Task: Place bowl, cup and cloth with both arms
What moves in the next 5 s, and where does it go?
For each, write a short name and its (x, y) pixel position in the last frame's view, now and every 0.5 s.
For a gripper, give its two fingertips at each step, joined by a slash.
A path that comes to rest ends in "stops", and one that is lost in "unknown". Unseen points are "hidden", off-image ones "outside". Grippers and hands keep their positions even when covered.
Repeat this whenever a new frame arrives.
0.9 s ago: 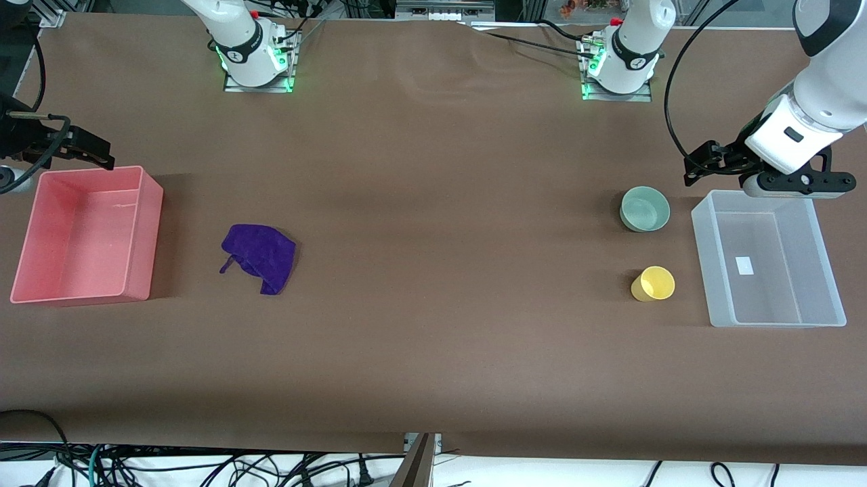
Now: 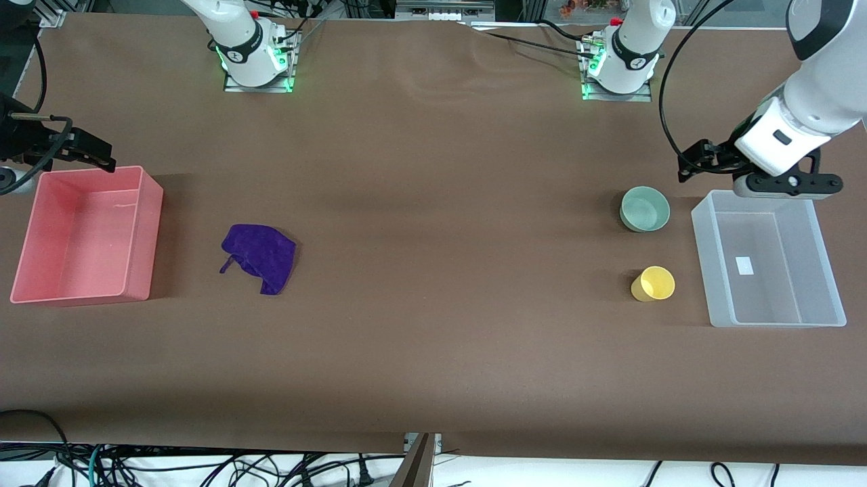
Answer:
green bowl: (645, 208) (645, 208) (645, 208) (645, 208) (642, 207) (639, 206) (681, 223) (722, 239) (755, 253) hidden hidden
purple cloth: (260, 256) (260, 256) (260, 256) (260, 256) (260, 256) (260, 256) (261, 257) (262, 259) (247, 255) (173, 234) (98, 214)
robot's left gripper: (680, 179)/(730, 179) (663, 157)/(708, 163) (654, 212)/(688, 235) (638, 214)/(662, 240) (643, 224)/(650, 232) (651, 225)/(652, 225) (742, 228)/(743, 229) (778, 260)/(779, 261) (777, 261)/(789, 274) (735, 245)/(771, 269) (666, 287)/(700, 304)
robot's right gripper: (52, 166)/(110, 167) (51, 168)/(110, 169) (52, 168)/(111, 169) (81, 186)/(135, 186) (146, 230)/(193, 230) (210, 261)/(249, 261) (233, 258)/(267, 261) (248, 260)/(268, 262) (252, 264)/(255, 264) (161, 240)/(165, 240) (53, 208)/(57, 207)

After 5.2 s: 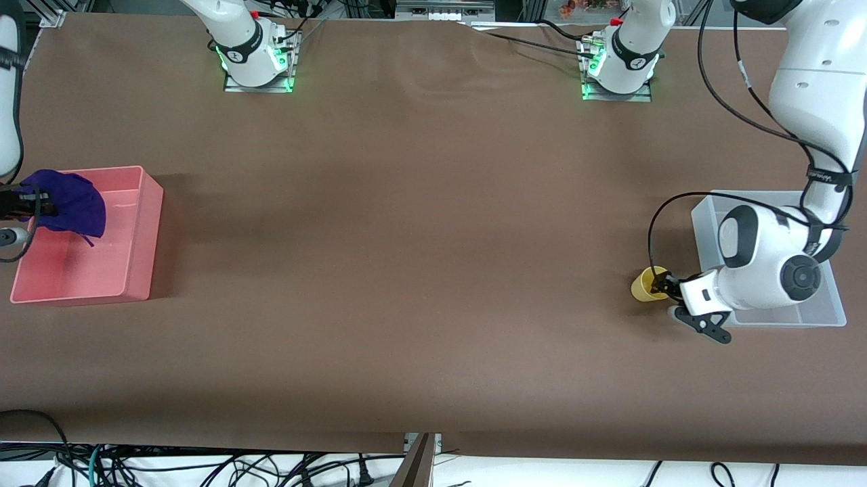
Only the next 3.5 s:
yellow cup: (653, 284) (666, 276) (707, 257) (763, 235) (759, 238) stops
purple cloth: (65, 204) (84, 214) (100, 222) stops
robot's left gripper: (654, 288)/(680, 302) (662, 291)/(664, 292) (707, 264)/(708, 265) (789, 234)/(790, 235) (765, 241)/(770, 244) (791, 227)/(824, 251) (733, 203)/(780, 223) (691, 187)/(744, 200)
robot's right gripper: (50, 212)/(54, 211) (69, 223)/(73, 222) (84, 231)/(94, 228) (45, 239)/(81, 229) (51, 229)/(98, 223) (70, 201)/(123, 195) (45, 182)/(102, 176) (28, 165)/(84, 161)

